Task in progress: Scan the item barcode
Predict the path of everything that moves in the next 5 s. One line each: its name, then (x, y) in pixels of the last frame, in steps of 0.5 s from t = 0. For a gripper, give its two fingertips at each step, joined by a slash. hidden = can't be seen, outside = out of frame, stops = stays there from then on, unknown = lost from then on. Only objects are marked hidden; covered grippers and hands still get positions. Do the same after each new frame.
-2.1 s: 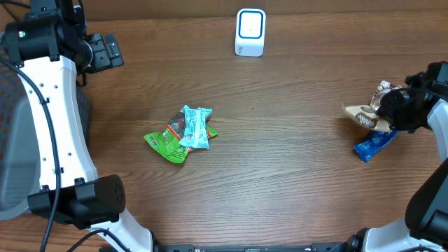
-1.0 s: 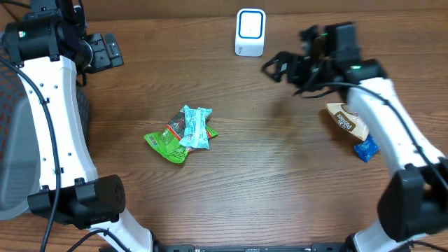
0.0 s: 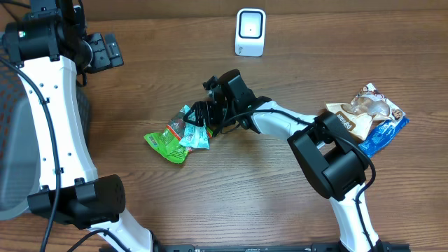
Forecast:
light teal packet: (195, 127) (200, 118) (216, 91) (231, 63) (239, 48) (244, 28) (248, 7) stops
robot's right gripper: (186, 120)/(201, 120) (198, 108)/(198, 108) (215, 70)/(215, 70) (236, 46)/(237, 46) (239, 36)/(240, 36) (235, 17)/(236, 15) (249, 11)/(250, 9) outside (249, 1)/outside stops

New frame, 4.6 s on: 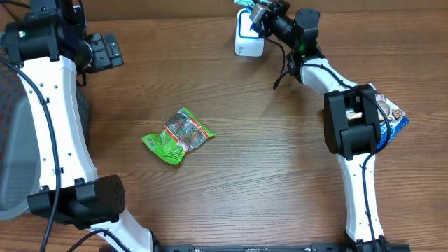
light teal packet: (249, 2) (247, 4) (251, 13) (276, 55) (305, 91) (355, 103) (371, 122) (375, 121) stops
brown and cream snack pouch: (364, 112) (364, 112) (364, 112) (364, 112) (364, 112) (364, 112) (359, 109) (350, 105) (346, 104) stops
robot's right gripper: (250, 1)/outside (248, 2)/(248, 1) (249, 1)/outside (272, 33)/(272, 32) (294, 81)/(295, 80) (371, 82)/(372, 82) (372, 102)/(394, 118) (369, 52)/(388, 69) (266, 54)/(290, 59) (198, 116)/(220, 115) (204, 131)/(205, 131)

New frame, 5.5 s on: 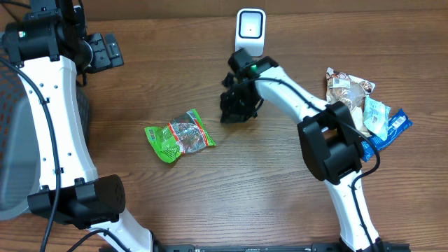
green snack bag: (179, 136) (168, 138) (172, 140) (180, 140) (181, 141) (181, 139) (195, 127) (200, 123) (200, 123) (200, 123) (213, 123)
robot's right gripper: (222, 123)/(224, 123) (178, 137)/(200, 134) (194, 141)/(194, 141) (228, 122)/(228, 122) (195, 119)/(215, 116) (180, 136)/(208, 130) (201, 123)/(231, 123) (236, 133)/(266, 132) (211, 89)/(219, 89) (174, 101)/(175, 100) (203, 143)/(210, 142)

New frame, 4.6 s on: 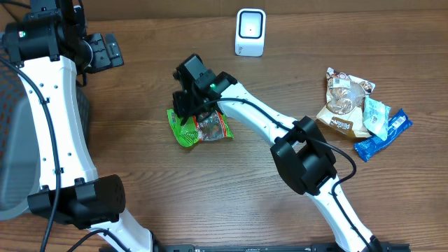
green snack bag: (200, 123) (216, 123) (228, 122) (227, 123) (224, 126) (221, 128) (219, 129) (240, 115) (251, 102) (245, 109) (246, 118)
robot's right gripper: (176, 111)/(178, 111) (209, 146)/(217, 146) (232, 98)/(248, 96) (234, 109)/(255, 100) (221, 128)/(239, 121) (226, 134)/(235, 130) (228, 132)/(229, 132) (244, 120)/(244, 120) (251, 99)/(251, 99) (239, 110)/(240, 110) (246, 126)/(259, 118)

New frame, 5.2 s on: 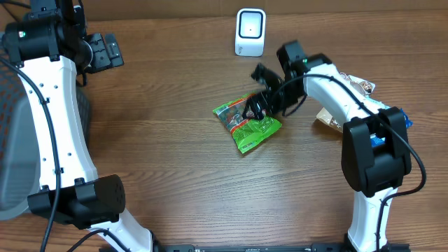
green snack bag: (247, 122) (250, 120) (253, 119) (257, 118) (260, 116) (262, 116) (260, 117) (256, 120) (255, 122) (254, 124) (245, 134)
robot's right gripper: (244, 118)/(264, 108) (233, 126)/(257, 110) (245, 122)/(265, 110) (255, 114)/(256, 114) (246, 119)/(269, 105) (258, 111)/(274, 94) (247, 119)/(259, 104) (246, 117)/(253, 109) (251, 108)/(265, 98) (256, 110)/(269, 99) (243, 130)/(252, 122)

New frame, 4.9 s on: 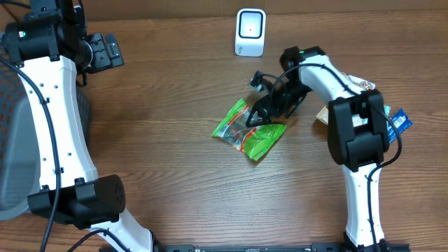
green snack bag: (249, 131) (233, 147) (240, 139) (247, 130) (252, 124) (258, 120) (258, 112) (255, 103) (249, 97) (244, 91) (249, 95)
robot's right gripper: (248, 127)/(258, 119) (241, 136)/(242, 135) (253, 121)/(253, 121) (252, 112)/(262, 105) (240, 119)/(258, 101) (245, 130)/(262, 109) (257, 115)/(257, 115) (248, 107)/(248, 106) (238, 90)/(239, 89) (237, 87)/(237, 86) (253, 91)/(254, 91)

